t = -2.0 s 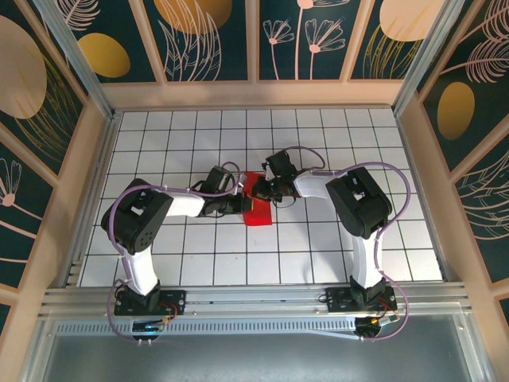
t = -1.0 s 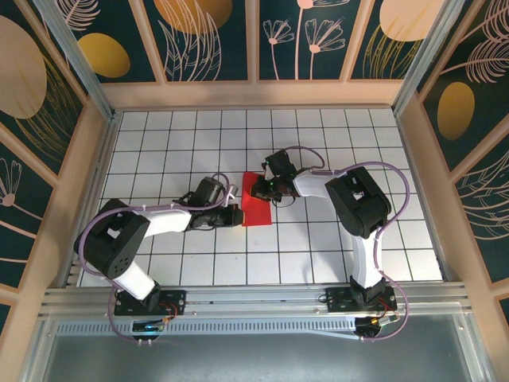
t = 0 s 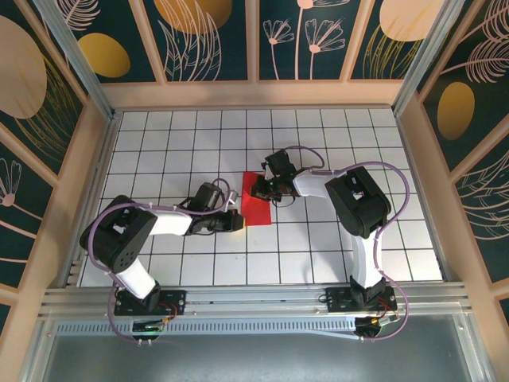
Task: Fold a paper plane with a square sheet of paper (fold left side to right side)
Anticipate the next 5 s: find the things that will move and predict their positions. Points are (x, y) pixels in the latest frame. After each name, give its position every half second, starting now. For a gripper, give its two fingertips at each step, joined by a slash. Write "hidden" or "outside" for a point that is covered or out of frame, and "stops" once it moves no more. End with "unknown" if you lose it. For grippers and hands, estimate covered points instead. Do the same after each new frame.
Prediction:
robot's left gripper: (244, 225)/(244, 225) (239, 196)/(239, 196) (248, 206)/(248, 206) (250, 208)/(250, 208) (252, 208)/(252, 208) (252, 208)/(252, 208) (253, 204)/(253, 204) (250, 200)/(250, 200) (248, 199)/(248, 199) (241, 192)/(241, 192) (238, 182)/(238, 182)
robot's right gripper: (253, 196)/(253, 196) (252, 196)/(253, 196) (252, 196)/(252, 196) (252, 195)/(252, 195) (257, 186)/(257, 186) (256, 213)/(256, 213) stops

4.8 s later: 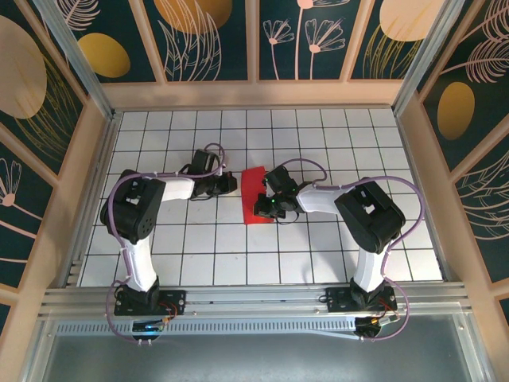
robot's left gripper: (236, 185)/(236, 185) (248, 193)/(248, 193) (252, 193)/(252, 193) (250, 187)/(250, 187) (246, 175)/(246, 175) (245, 171)/(245, 171) (235, 167)/(235, 167) (238, 192)/(238, 192) (246, 194)/(246, 194) stops
robot's right gripper: (256, 214)/(257, 214) (256, 215)/(256, 215) (256, 215)/(256, 215) (256, 214)/(256, 214) (256, 214)/(256, 214) (256, 214)/(256, 214) (256, 214)/(256, 214) (255, 214)/(255, 214) (254, 214)/(255, 214) (254, 213)/(254, 213) (261, 201)/(272, 204)

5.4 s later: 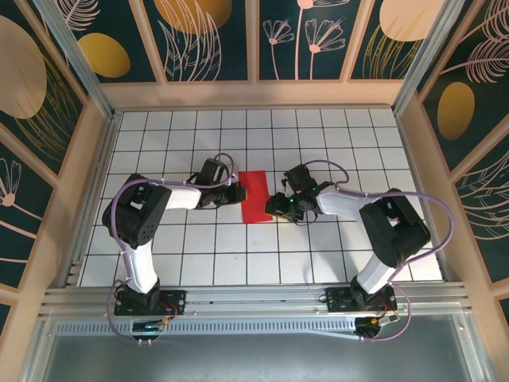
robot's right gripper: (267, 213)/(278, 216) (267, 216)/(275, 219) (264, 216)/(271, 218) (260, 211)/(268, 213) (263, 214)/(271, 217) (262, 212)/(270, 215) (261, 205)/(269, 209) (266, 198)/(273, 202) (267, 201)/(276, 205) (261, 213)/(271, 218) (262, 214)/(272, 219)

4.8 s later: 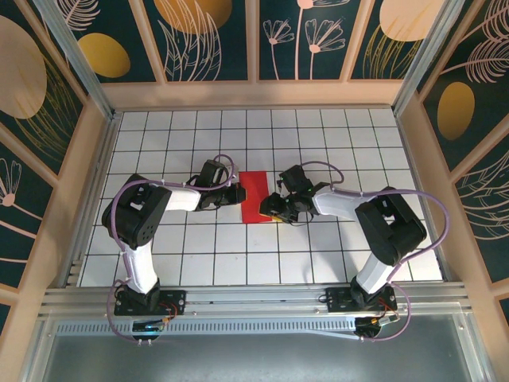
robot's right gripper: (262, 213)/(272, 218) (262, 215)/(273, 220) (261, 215)/(270, 219) (259, 211)/(269, 215) (260, 202)/(268, 206) (263, 194)/(269, 197) (263, 196)/(269, 199) (264, 201)/(271, 204) (266, 201)/(273, 206) (264, 210)/(273, 214) (261, 215)/(271, 219)

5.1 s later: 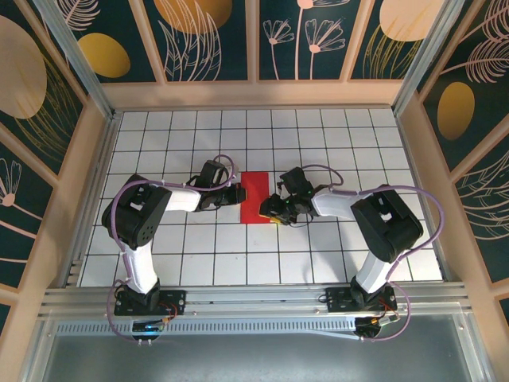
robot's left gripper: (245, 196)/(245, 196) (245, 196)/(245, 196) (245, 196)/(245, 196) (245, 196)/(245, 196) (245, 196)/(245, 196) (245, 196)/(245, 196) (245, 196)/(245, 196) (242, 192)/(248, 192) (242, 191)/(253, 196) (262, 210)/(275, 223) (260, 205)/(273, 217)
robot's right gripper: (261, 215)/(270, 219) (259, 215)/(268, 219) (257, 208)/(265, 213) (258, 205)/(266, 211) (257, 200)/(265, 205) (259, 192)/(266, 196) (260, 186)/(266, 190) (265, 191)/(266, 191) (268, 191)/(268, 191) stops

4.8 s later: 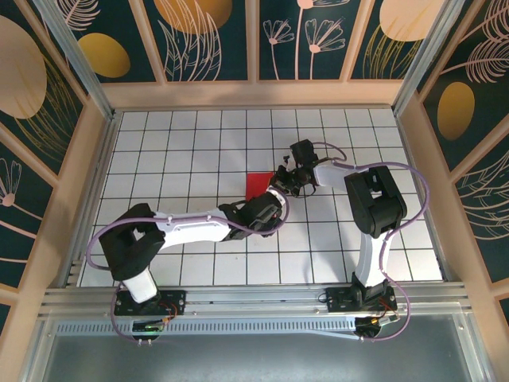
robot's left gripper: (260, 206)/(275, 219) (261, 209)/(268, 216) (265, 213)/(265, 213) (267, 209)/(267, 209) (269, 209)/(269, 209) (271, 210)/(271, 210) (269, 213)/(269, 213) (263, 212)/(263, 212) (259, 212)/(259, 212) (257, 208)/(257, 208) (257, 206)/(257, 206)
robot's right gripper: (269, 189)/(269, 189) (269, 189)/(269, 189) (267, 184)/(271, 187) (292, 162)/(301, 168) (282, 204)/(282, 204) (276, 214)/(276, 214) (278, 219)/(278, 219) stops

